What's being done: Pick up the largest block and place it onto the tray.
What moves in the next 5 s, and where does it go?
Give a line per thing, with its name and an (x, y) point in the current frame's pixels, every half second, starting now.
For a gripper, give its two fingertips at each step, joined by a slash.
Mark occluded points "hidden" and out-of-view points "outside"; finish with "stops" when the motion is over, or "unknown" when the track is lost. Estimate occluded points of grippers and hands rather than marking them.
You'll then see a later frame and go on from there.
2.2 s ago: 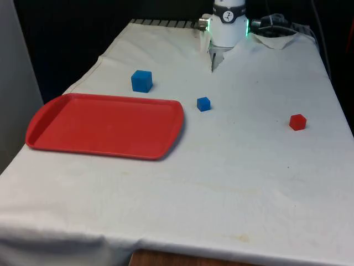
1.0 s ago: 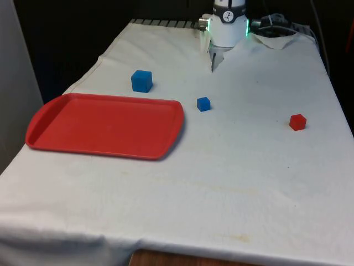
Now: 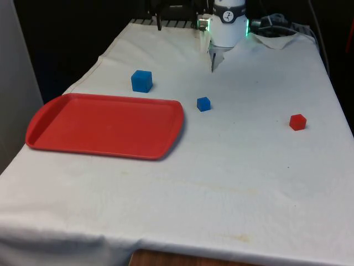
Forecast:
black two-finger gripper: (160, 30)/(196, 29) (154, 42)/(188, 40) (146, 48)/(179, 48) (139, 53)/(171, 54) (132, 58)/(163, 61) (125, 62)/(155, 67) (122, 65)/(151, 71) (124, 67)/(153, 72) (124, 69)/(153, 74) (124, 71)/(153, 76) (125, 73)/(151, 78)

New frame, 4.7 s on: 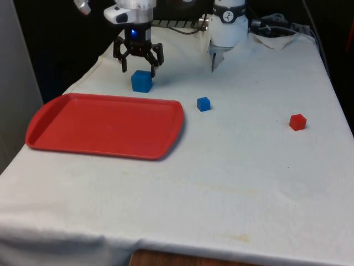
large blue cube: (142, 81) (140, 81) (138, 81) (135, 80) (132, 77) (129, 75) (124, 73) (121, 70) (118, 68) (117, 77) (117, 93)
black two-finger gripper: (124, 71)/(153, 76) (126, 74)/(150, 79) (127, 77)/(147, 82) (127, 78)/(144, 83) (124, 76)/(141, 81) (121, 73)/(138, 79) (116, 71)/(135, 76) (112, 68)/(133, 74) (108, 66)/(129, 72) (107, 75)/(128, 81) (107, 91)/(129, 97)

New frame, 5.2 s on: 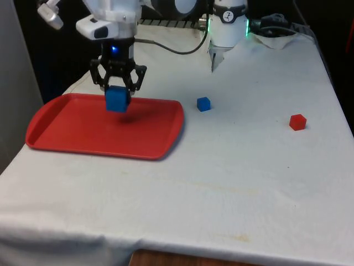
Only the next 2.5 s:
large blue cube: (118, 99) (116, 109) (119, 116) stops
black two-finger gripper: (107, 97)/(129, 103) (106, 108)/(127, 114) (99, 105)/(132, 109) (97, 97)/(134, 101) (101, 81)/(140, 85) (107, 69)/(148, 73)

